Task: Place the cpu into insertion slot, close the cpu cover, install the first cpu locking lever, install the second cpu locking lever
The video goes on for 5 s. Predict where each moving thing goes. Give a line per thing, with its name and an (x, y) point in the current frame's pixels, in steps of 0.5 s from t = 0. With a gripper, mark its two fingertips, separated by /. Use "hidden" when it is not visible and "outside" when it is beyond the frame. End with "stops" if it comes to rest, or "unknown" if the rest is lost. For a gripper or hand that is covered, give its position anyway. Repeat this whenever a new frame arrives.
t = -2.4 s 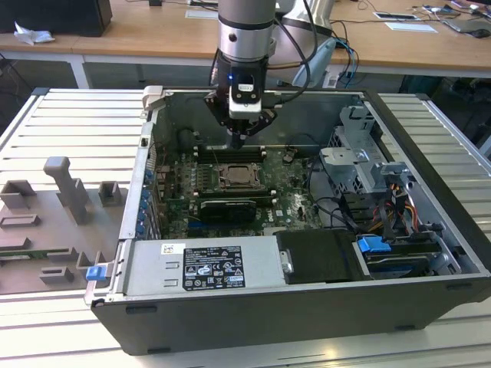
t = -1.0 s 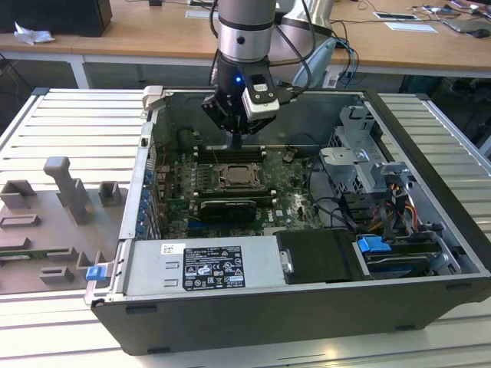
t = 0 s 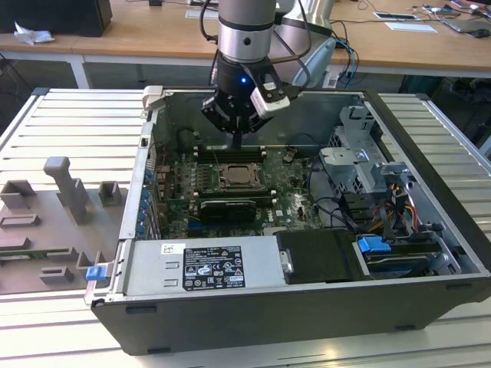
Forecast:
metal cpu locking lever: (216, 157) (216, 157) (216, 157) (216, 157) (216, 157) (216, 157) (216, 157) (216, 157) (220, 157) (225, 158) (230, 158)
gripper: (237, 149)/(237, 149) (235, 148)/(235, 148) (224, 148)/(223, 148) (216, 148)/(216, 148) (205, 149)/(204, 149) (202, 148)/(202, 148) (202, 147)/(202, 147) (203, 146)/(203, 146) (208, 146)/(208, 146) (225, 148)/(225, 148) (236, 150)/(235, 150)

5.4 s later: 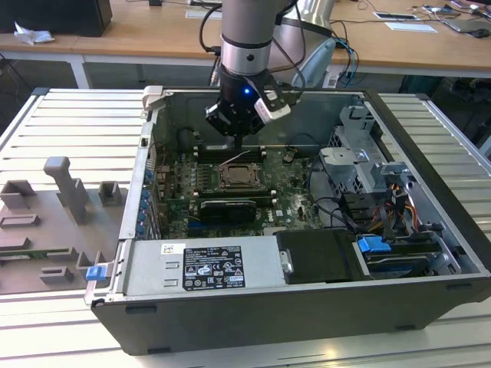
gripper: (237, 150)/(237, 150) (237, 152)/(237, 152) (237, 153)/(237, 153) (238, 154)/(238, 154) (239, 154)/(239, 154) (241, 155)/(241, 155) (242, 157)/(242, 157) (244, 159)/(243, 159) stops

